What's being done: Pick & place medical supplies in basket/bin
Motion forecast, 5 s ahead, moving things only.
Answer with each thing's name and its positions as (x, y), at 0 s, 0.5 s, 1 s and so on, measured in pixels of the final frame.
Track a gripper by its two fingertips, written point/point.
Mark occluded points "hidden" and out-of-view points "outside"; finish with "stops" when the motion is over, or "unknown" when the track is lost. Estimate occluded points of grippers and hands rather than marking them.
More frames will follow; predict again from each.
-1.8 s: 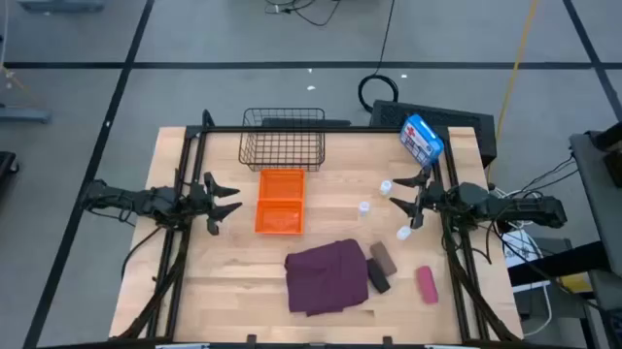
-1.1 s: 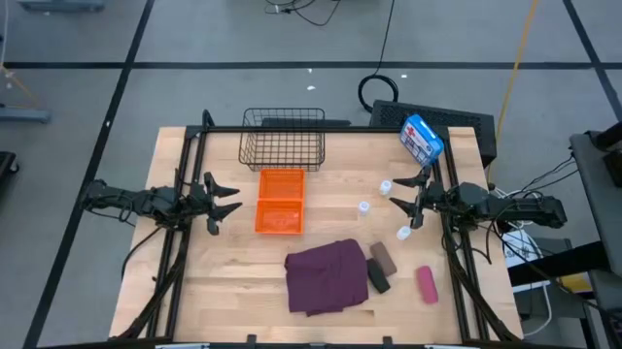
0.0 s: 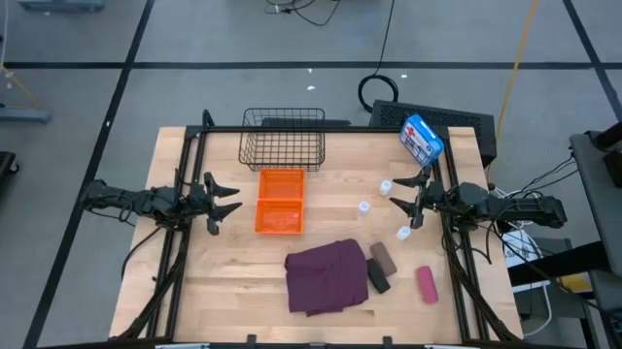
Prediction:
robot's right gripper: (389, 199)/(392, 183) (389, 199)/(392, 183) (389, 199)/(392, 183) (389, 199)/(392, 183) (389, 199)/(392, 183) (390, 197)/(393, 181) (403, 188)/(401, 175) (391, 210)/(392, 194) (424, 238)/(430, 226) (408, 242)/(413, 231) (402, 240)/(407, 229)

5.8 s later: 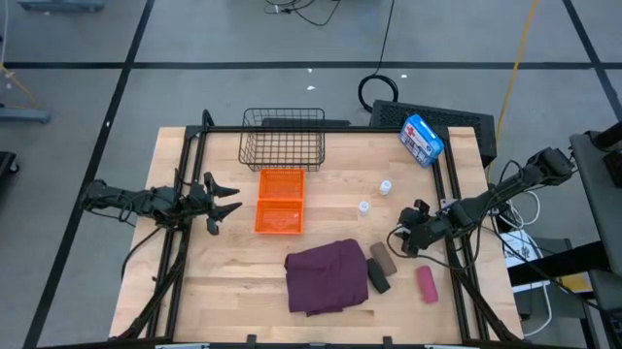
small white bottle: (401, 232) (392, 220) (383, 208) (381, 206) (381, 205) (377, 204) (371, 204) (362, 206) (356, 208) stops
robot's left gripper: (241, 192)/(243, 205) (241, 192)/(243, 205) (241, 192)/(243, 205) (237, 186)/(237, 198) (235, 181)/(236, 191) (249, 182)/(251, 193) (294, 186)/(300, 204) (344, 195)/(349, 215) (351, 193)/(357, 213) (354, 199)/(356, 210) (354, 202)/(356, 212)
robot's right gripper: (394, 234)/(397, 226) (375, 224)/(377, 217) (371, 209)/(374, 200) (371, 208)/(374, 200) (371, 208)/(374, 199) (369, 206)/(371, 198) (361, 207)/(362, 199) (350, 210)/(350, 201) stops

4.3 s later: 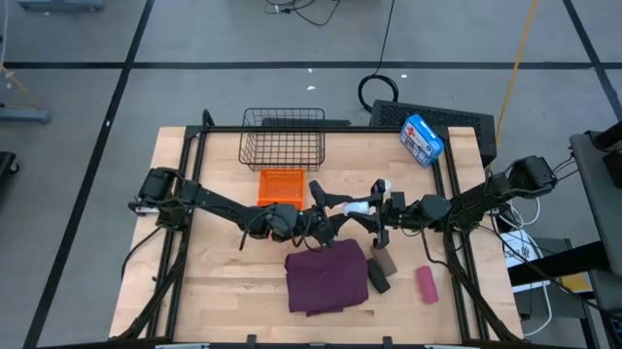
small white bottle: (356, 208) (356, 209) (355, 212) (355, 212) (351, 209) (337, 201) (334, 201) (330, 201) stops
robot's left gripper: (353, 198)/(356, 211) (353, 200)/(356, 212) (354, 201)/(357, 219) (355, 208)/(357, 221) (353, 206)/(355, 216) (333, 197)/(335, 207) (333, 197)/(333, 207) (329, 200)/(327, 211) (325, 195)/(323, 207) (324, 191)/(323, 203) (328, 194)/(327, 207)
robot's right gripper: (348, 212)/(347, 203) (347, 213)/(347, 204) (346, 215)/(346, 206) (346, 214)/(346, 205) (347, 214)/(347, 203) (359, 212)/(360, 195) (346, 202)/(348, 186) (333, 213)/(333, 196) (332, 201)/(332, 185) (331, 214)/(329, 189) (325, 206)/(325, 187)

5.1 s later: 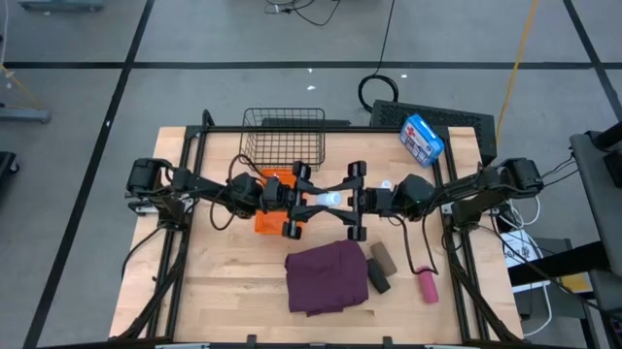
small white bottle: (328, 199) (332, 204) (350, 206) (348, 200) (345, 185) (343, 185) (342, 185) (336, 174) hidden hidden hidden
robot's left gripper: (328, 195)/(326, 208) (333, 201)/(329, 221) (347, 206)/(346, 226) (342, 195)/(348, 213) (337, 174)/(348, 189) (342, 172)/(353, 187) (344, 173)/(352, 184) (335, 166)/(340, 174) (284, 167)/(290, 174) (272, 180)/(277, 186) (266, 184)/(271, 190)
robot's right gripper: (324, 205)/(324, 189) (327, 207)/(326, 195) (343, 212)/(343, 202) (341, 201)/(342, 191) (338, 188)/(341, 179) (337, 193)/(339, 185) (337, 192)/(339, 183) (336, 195)/(341, 178) (339, 203)/(346, 180) stops

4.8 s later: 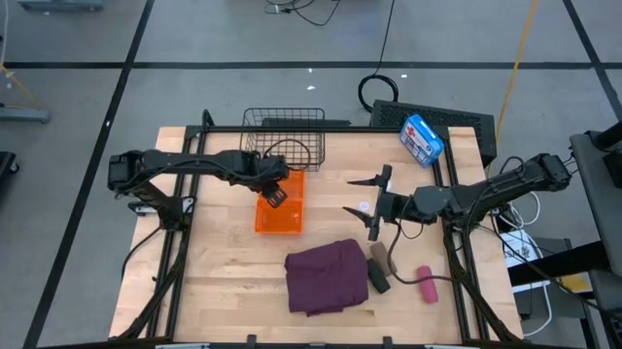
robot's left gripper: (267, 183)/(272, 188) (266, 187)/(271, 192) (266, 187)/(271, 192) (267, 192)/(272, 197) (266, 191)/(273, 198) (269, 188)/(275, 196) (267, 188)/(274, 195) (279, 170)/(284, 180) (280, 190)/(281, 202) stops
robot's right gripper: (343, 205)/(348, 183) (343, 205)/(348, 183) (343, 205)/(348, 183) (342, 205)/(348, 183) (343, 205)/(348, 183) (343, 205)/(348, 183) (343, 205)/(348, 183) (362, 194)/(370, 174) (382, 201)/(392, 186) (385, 205)/(394, 194) (384, 200)/(392, 191)

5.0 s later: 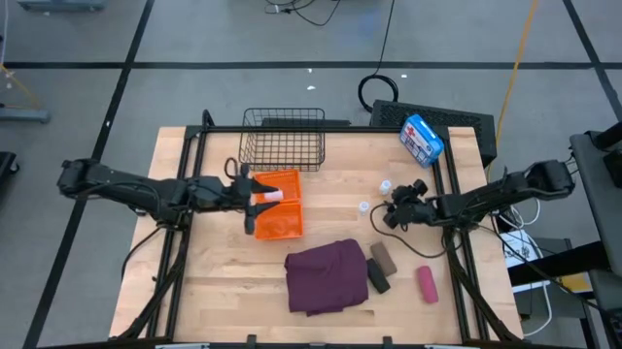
small white bottle: (385, 187) (385, 187) (385, 187) (381, 185) (360, 192) (345, 201) (344, 213) stops
robot's left gripper: (279, 190)/(281, 202) (275, 187)/(277, 199) (275, 187)/(276, 200) (274, 184)/(276, 196) (278, 180)/(281, 190) (306, 191)/(310, 202) (338, 209)/(340, 222) (346, 214)/(346, 226) (343, 208)/(344, 221) stops
robot's right gripper: (384, 200)/(392, 191) (378, 196)/(389, 185) (378, 192)/(387, 184) (375, 187)/(379, 182) (353, 194)/(355, 187) (338, 205)/(339, 197) (339, 220)/(339, 211) stops

